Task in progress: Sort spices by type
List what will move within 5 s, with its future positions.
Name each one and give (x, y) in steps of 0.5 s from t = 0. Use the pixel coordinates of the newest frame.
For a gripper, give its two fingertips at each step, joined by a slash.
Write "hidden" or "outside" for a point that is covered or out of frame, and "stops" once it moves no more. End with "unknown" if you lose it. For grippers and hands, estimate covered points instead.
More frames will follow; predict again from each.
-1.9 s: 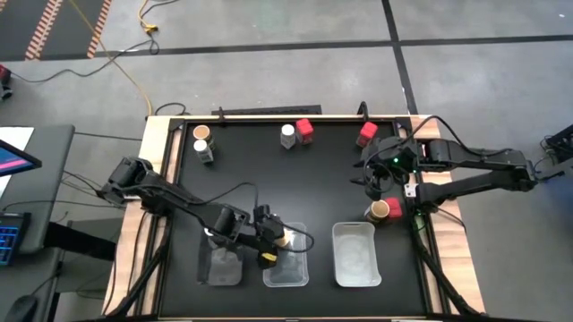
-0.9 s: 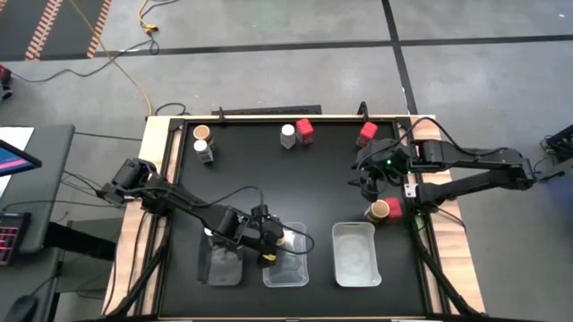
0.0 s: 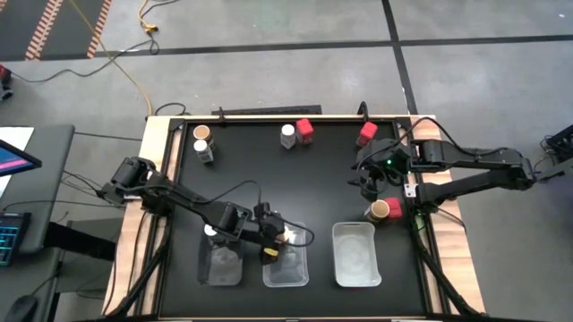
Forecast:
robot's left gripper: (282, 229)/(284, 245) (282, 227)/(285, 244) (282, 227)/(285, 245) (282, 226)/(285, 245) (282, 222)/(285, 243) (265, 209)/(266, 230) (252, 196)/(253, 217) (233, 183)/(233, 204) (218, 171)/(220, 192) (220, 172)/(222, 192) (222, 176)/(223, 197)
robot's right gripper: (348, 183)/(352, 169) (348, 183)/(352, 169) (348, 183)/(352, 169) (348, 183)/(351, 168) (348, 183)/(351, 168) (348, 183)/(351, 168) (339, 182)/(343, 167) (302, 154)/(308, 141) (338, 121)/(354, 119) (366, 110)/(381, 115) (363, 121)/(378, 124)

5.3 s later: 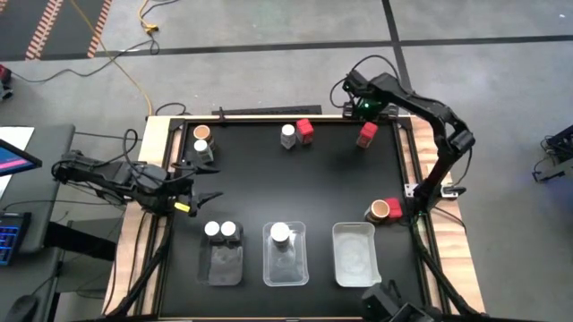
spice tin with red lid: (366, 135) (366, 135) (366, 135) (366, 135) (366, 135) (367, 136) (364, 132) (362, 128) (368, 127) (374, 156) (371, 199)
robot's right gripper: (361, 120)/(377, 122) (359, 120)/(380, 122) (357, 123)/(378, 127) (360, 124)/(379, 131) (361, 131)/(379, 140) (359, 131)/(375, 139) (361, 133)/(374, 137) (358, 133)/(372, 133) (359, 125)/(372, 121) (373, 163)/(381, 151) (375, 206)/(376, 190)

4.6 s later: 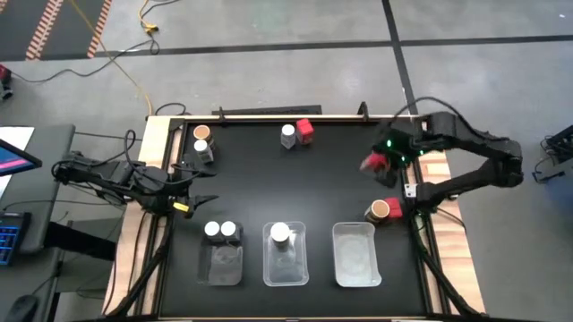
spice tin with red lid: (374, 163) (371, 208) (363, 226) (355, 240) stops
robot's right gripper: (375, 173)/(381, 159) (374, 214)/(373, 197) (360, 245)/(360, 228) (358, 247)/(358, 230) (362, 243)/(362, 227) (360, 246)/(358, 230) (355, 245)/(354, 230) stops

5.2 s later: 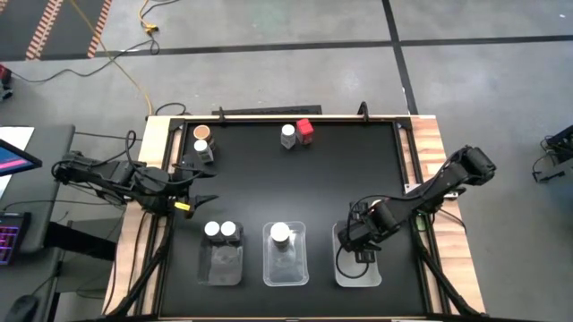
robot's left gripper: (216, 177)/(218, 196) (216, 177)/(218, 196) (216, 177)/(218, 196) (216, 177)/(218, 196) (216, 177)/(218, 196) (216, 177)/(218, 196) (216, 177)/(218, 196) (216, 177)/(219, 196) (216, 177)/(219, 196) (221, 165)/(227, 184) (232, 141)/(245, 154)
robot's right gripper: (353, 245)/(352, 229) (354, 246)/(352, 229) (354, 247)/(352, 230) (354, 247)/(353, 231) (355, 250)/(353, 228) (359, 246)/(357, 223) (368, 223)/(375, 202) (369, 211)/(381, 193) (366, 184)/(385, 176) (364, 170)/(383, 167) (355, 156)/(370, 148)

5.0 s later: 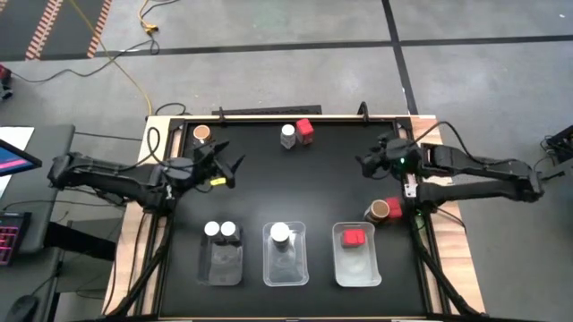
robot's left gripper: (232, 141)/(245, 154) (248, 127)/(262, 140) (227, 99)/(243, 107) (188, 134)/(206, 134) (189, 140)/(208, 142) (194, 153)/(212, 149) (195, 151)/(213, 147) (196, 150)/(213, 147) (197, 147)/(211, 144) (197, 149)/(211, 146) (200, 150)/(214, 148)
robot's right gripper: (355, 156)/(370, 148) (360, 153)/(375, 143) (362, 148)/(377, 141) stops

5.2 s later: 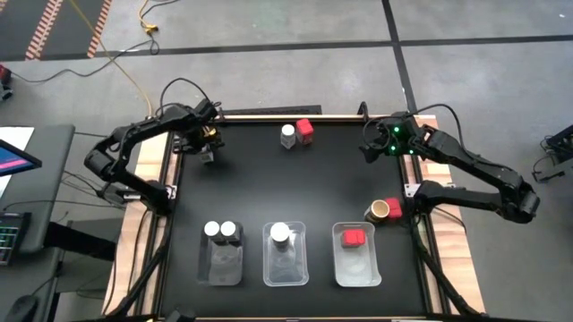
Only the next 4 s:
small spice bottle with white cap: (203, 151) (204, 151) (203, 154) (204, 162) (241, 177) (240, 224) (231, 240) (223, 256) (223, 256)
robot's left gripper: (198, 153)/(212, 150) (200, 152)/(211, 150) (199, 154)/(210, 153) (193, 159)/(204, 159) (237, 178)/(244, 177) (240, 218)/(251, 219) (207, 246)/(220, 246) (206, 252)/(218, 253) (205, 253)/(218, 254)
robot's right gripper: (358, 148)/(373, 141) (358, 147)/(373, 141) (359, 148)/(374, 142) (359, 148)/(374, 142) (364, 157)/(379, 148) stops

